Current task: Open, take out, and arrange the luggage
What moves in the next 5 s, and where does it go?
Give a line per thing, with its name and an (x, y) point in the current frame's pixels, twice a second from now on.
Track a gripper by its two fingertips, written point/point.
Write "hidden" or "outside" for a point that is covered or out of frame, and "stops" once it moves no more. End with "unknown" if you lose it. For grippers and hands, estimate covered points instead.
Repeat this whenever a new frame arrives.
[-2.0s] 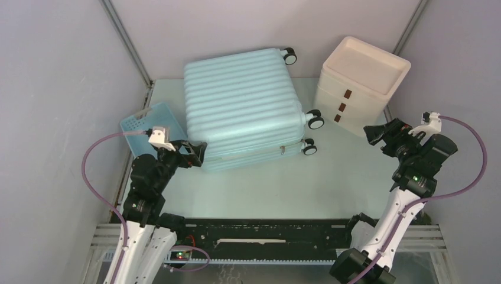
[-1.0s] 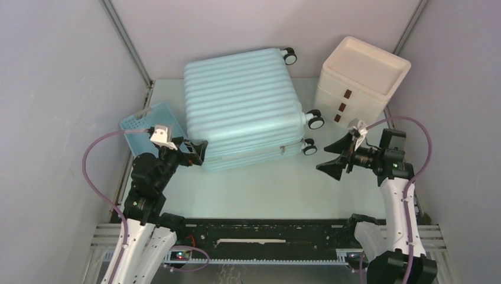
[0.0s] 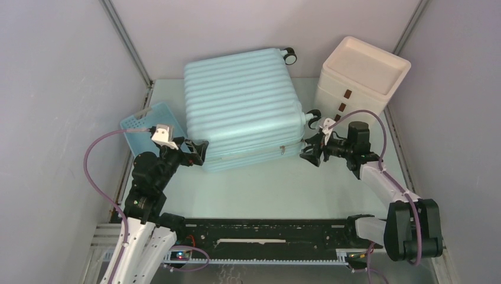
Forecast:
robot's left gripper: (185, 137)/(207, 141) (186, 137)/(208, 142) (186, 137)/(208, 142) (187, 137)/(209, 142) (192, 137)/(213, 144) (196, 137)/(215, 145) (198, 138)/(217, 147) stops
robot's right gripper: (300, 155)/(306, 141) (301, 143)/(303, 140) (305, 142)/(305, 142) (307, 140)/(307, 140) (309, 141)/(309, 141) (313, 138)/(313, 138) (307, 151)/(311, 142) (300, 148)/(303, 142) (303, 143)/(303, 143) stops

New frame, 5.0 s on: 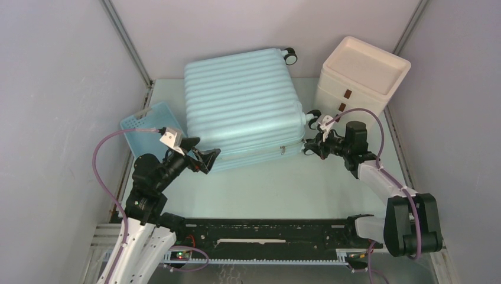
robot's left gripper: (201, 139)/(219, 148) (201, 138)/(220, 148) (202, 139)/(221, 149) (207, 140)/(224, 153) (220, 140)/(235, 155) (283, 85)/(301, 102) (308, 88)/(323, 105) (313, 88)/(325, 101) (245, 106)/(263, 126) (209, 142)/(228, 158) (212, 146)/(229, 162)
robot's right gripper: (305, 144)/(305, 144) (309, 139)/(309, 139) (310, 137)/(310, 137) (310, 134)/(310, 134) (312, 124)/(312, 124) (313, 126)/(313, 126) (313, 126)/(313, 126) (317, 129)/(323, 124) (327, 142)/(334, 121) (317, 113)/(318, 90) (314, 118)/(314, 99)

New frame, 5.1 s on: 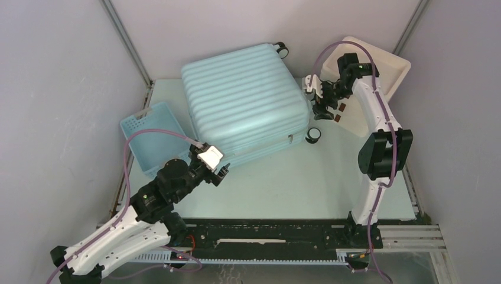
light blue suitcase: (247, 105) (247, 106) (251, 110) (252, 115) (253, 118) (253, 118) (250, 118) (248, 118) stops
blue plastic basket: (154, 138) (154, 138) (154, 138) (154, 138) (154, 138) (154, 138) (154, 138) (153, 138) (151, 141) (148, 148) (145, 156)
robot's left gripper: (212, 146)/(229, 162) (213, 146)/(229, 162) (211, 146)/(227, 161) (203, 146)/(223, 158) (184, 142)/(198, 140) (188, 143)/(188, 143) (186, 143)/(187, 142) (154, 138)/(168, 129) (157, 144)/(171, 135) (174, 136)/(181, 130) (164, 146)/(167, 144)
robot's right gripper: (315, 118)/(314, 100) (315, 119)/(314, 103) (313, 128)/(314, 112) (307, 152)/(311, 137) (309, 162)/(314, 140) (309, 137)/(312, 134) (305, 142)/(307, 139) (293, 155)/(294, 152) stops

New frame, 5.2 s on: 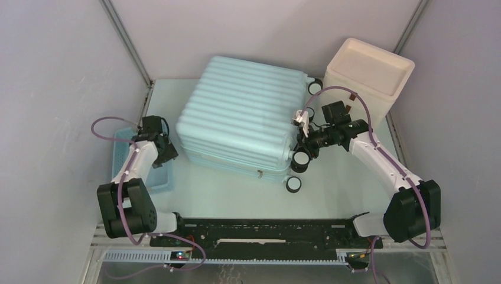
light blue suitcase: (244, 118) (239, 121) (236, 122) (246, 109) (251, 101) stops
robot's left gripper: (161, 164)/(172, 158) (157, 149)/(171, 141) (188, 155)/(202, 148) (203, 144)/(217, 135) (184, 123)/(199, 115) (212, 151)/(224, 152) (219, 162)/(228, 163) (234, 172)/(242, 179) (236, 171)/(245, 177) (235, 168)/(244, 171) (229, 162)/(242, 167)
robot's right gripper: (290, 158)/(291, 155) (278, 168)/(278, 164) (272, 178)/(272, 168) (284, 169)/(284, 160) (292, 164)/(293, 155) (302, 171)/(302, 154) (314, 174)/(317, 152) (318, 172)/(322, 151) (303, 177)/(304, 159) (288, 177)/(291, 167) (278, 177)/(280, 169)

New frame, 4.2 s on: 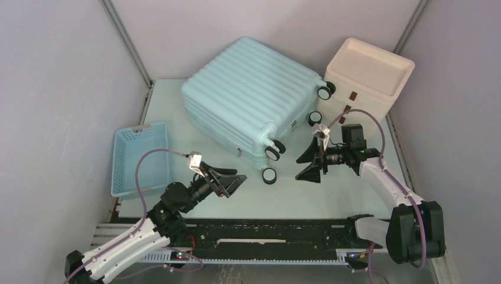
robot's left gripper: (237, 170)/(245, 175) (232, 166)/(243, 169) (220, 159)/(235, 163) (213, 160)/(229, 163) stops
robot's right gripper: (295, 177)/(296, 162) (284, 175)/(287, 167) (275, 178)/(277, 168) (276, 166)/(281, 159) (273, 163)/(275, 161) (268, 158)/(269, 157) (264, 163)/(265, 162) (266, 159)/(267, 159) stops

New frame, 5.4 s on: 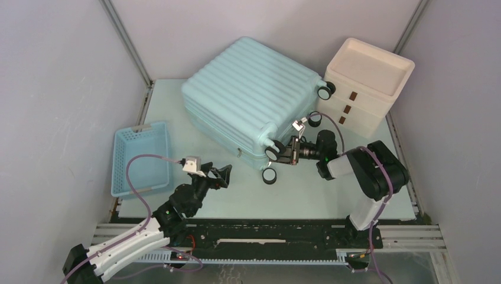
robot's right gripper: (270, 157)/(270, 157) (275, 155)/(275, 155) (278, 152)/(278, 152) (282, 149)/(282, 149) (290, 141)/(290, 141) (296, 134)/(296, 134) (303, 126)/(303, 126) (311, 117)/(311, 117) (314, 115)/(314, 115) (308, 126)/(316, 119) (307, 136)/(313, 125)

